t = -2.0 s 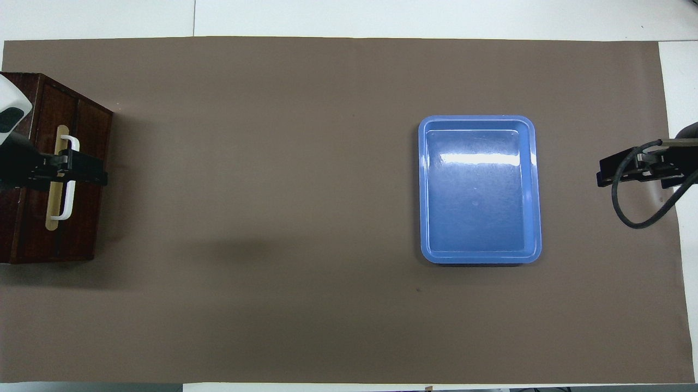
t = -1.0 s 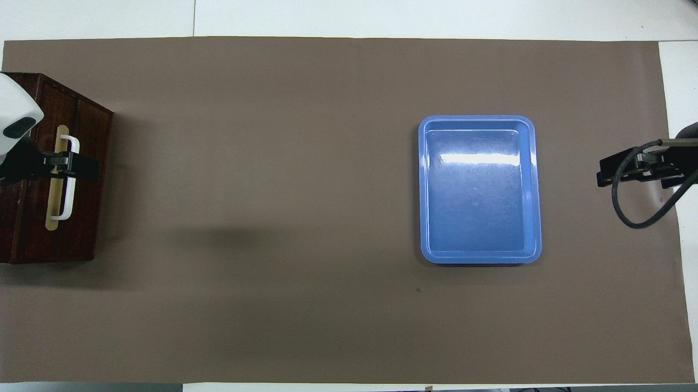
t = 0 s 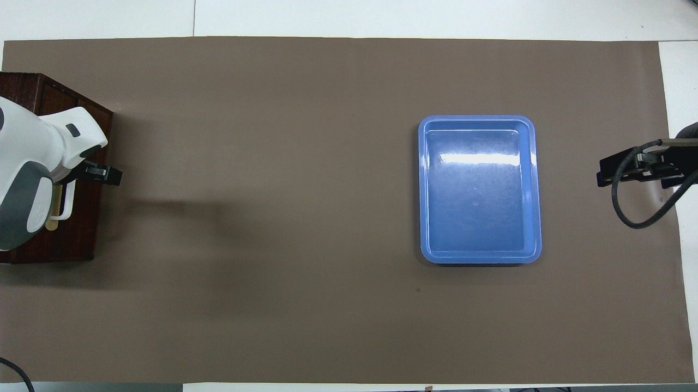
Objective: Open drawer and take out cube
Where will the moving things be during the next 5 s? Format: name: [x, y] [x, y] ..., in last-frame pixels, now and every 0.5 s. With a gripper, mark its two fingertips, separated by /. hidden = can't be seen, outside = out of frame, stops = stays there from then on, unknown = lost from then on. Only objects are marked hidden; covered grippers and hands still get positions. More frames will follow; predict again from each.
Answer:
wooden drawer with white handle: [48, 172] [48, 172] [48, 172] [48, 172] [48, 172] [48, 172] [56, 173] [64, 173] [70, 173] [74, 174] [77, 174]
robot's left gripper: [110, 178]/[60, 169] [113, 178]/[64, 169] [114, 179]/[66, 170] [118, 178]/[71, 168] [118, 179]/[71, 170] [121, 180]/[75, 170] [137, 179]/[92, 168] [162, 182]/[117, 171] [168, 185]/[124, 173] [173, 187]/[130, 174] [180, 187]/[136, 174]

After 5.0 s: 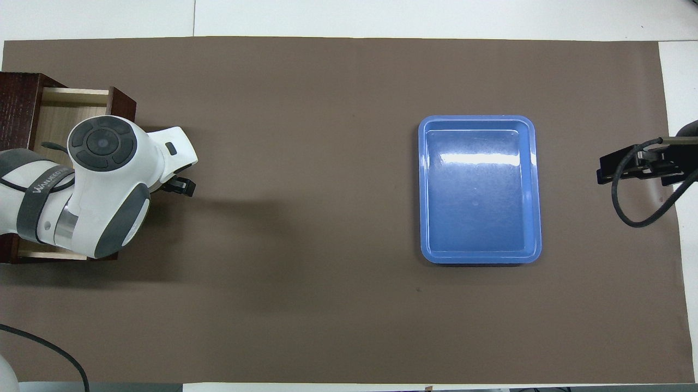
yellow cube: hidden hidden [87, 175] [87, 175] [87, 175] [87, 175] [87, 175] [87, 175] [87, 175] [80, 166] [106, 144]
robot's left gripper: [180, 187]/[136, 174] [179, 180]/[133, 167] [165, 161]/[113, 152] [93, 149]/[39, 162] [76, 139]/[40, 175] [77, 149]/[62, 193] [73, 147]/[68, 192] [82, 153]/[77, 197] [87, 160]/[85, 190] [81, 155]/[78, 181] [107, 129]/[102, 158]
robot's right gripper: [662, 178]/[602, 177] [666, 179]/[605, 177] [666, 179]/[606, 177] [666, 178]/[606, 177] [675, 178]/[614, 177] [675, 178]/[614, 177] [646, 186]/[588, 179] [547, 209]/[502, 180] [479, 211]/[447, 172] [468, 211]/[440, 169] [466, 209]/[439, 166]

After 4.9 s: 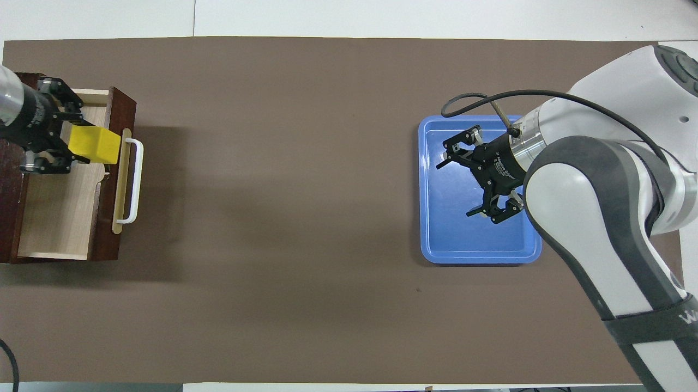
yellow cube: [94, 144] [190, 148] [236, 154] [244, 155] [250, 158] stops
robot's left gripper: [93, 129]/[87, 158] [190, 132]/[188, 161] [230, 139]/[229, 169] [236, 140]/[235, 169] [242, 144]/[241, 172] stops
robot's right gripper: [468, 210]/[440, 167] [432, 203]/[414, 157] [364, 210]/[354, 164] [305, 218]/[303, 172] [279, 201]/[280, 154] [269, 200]/[269, 152] [266, 200]/[265, 152] [265, 191]/[265, 143] [262, 190]/[262, 142] [249, 192]/[250, 142] [251, 189]/[252, 140]

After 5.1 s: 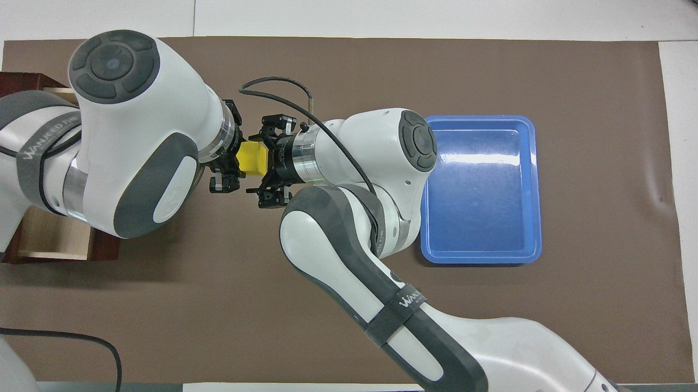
wooden drawer with white handle: [77, 174] [77, 174] [77, 174] [77, 174] [77, 174] [77, 174] [77, 174] [77, 174] [72, 175] [55, 173] [49, 172]
yellow cube: [252, 159] [252, 159] [253, 159] [253, 159] [252, 162] [302, 151] [422, 126] [460, 161] [480, 188] stops
robot's left gripper: [241, 144]/[240, 172] [242, 146]/[241, 174] [242, 146]/[241, 174] [242, 145]/[241, 175] [238, 131]/[237, 180] [214, 130]/[212, 178] [174, 143]/[169, 189] [132, 150]/[124, 194] [118, 154]/[110, 198] [70, 153]/[61, 197] [56, 154]/[47, 198]
robot's right gripper: [251, 189]/[252, 141] [250, 177]/[251, 148] [250, 177]/[252, 148] [250, 177]/[252, 147] [252, 179]/[253, 150] [320, 148]/[322, 121] [424, 140]/[423, 115] [463, 179]/[458, 155] [479, 199]/[474, 177] [476, 203]/[473, 181] [478, 206]/[475, 179]

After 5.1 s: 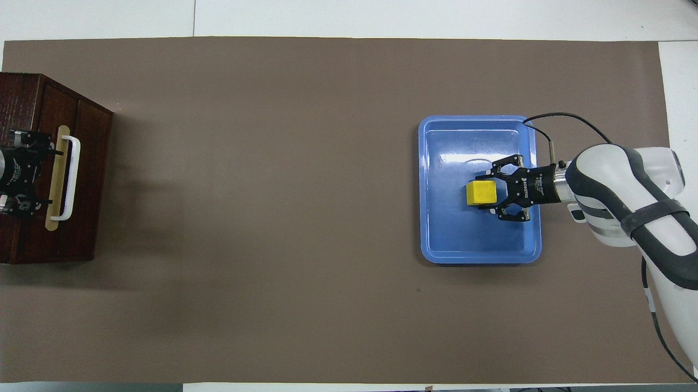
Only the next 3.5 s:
robot's left gripper: [56, 154]/[47, 198] [48, 144]/[32, 189] [57, 131]/[23, 173] [73, 145]/[22, 169] [95, 171]/[39, 183] [112, 177]/[57, 188] [101, 183]/[43, 193] [102, 187]/[43, 197]
robot's right gripper: [480, 208]/[476, 177] [483, 195]/[480, 155] [525, 190]/[506, 144] [600, 195]/[554, 166] [670, 174]/[610, 182] [666, 188]/[610, 200] [675, 184]/[616, 195] [675, 183]/[614, 190]

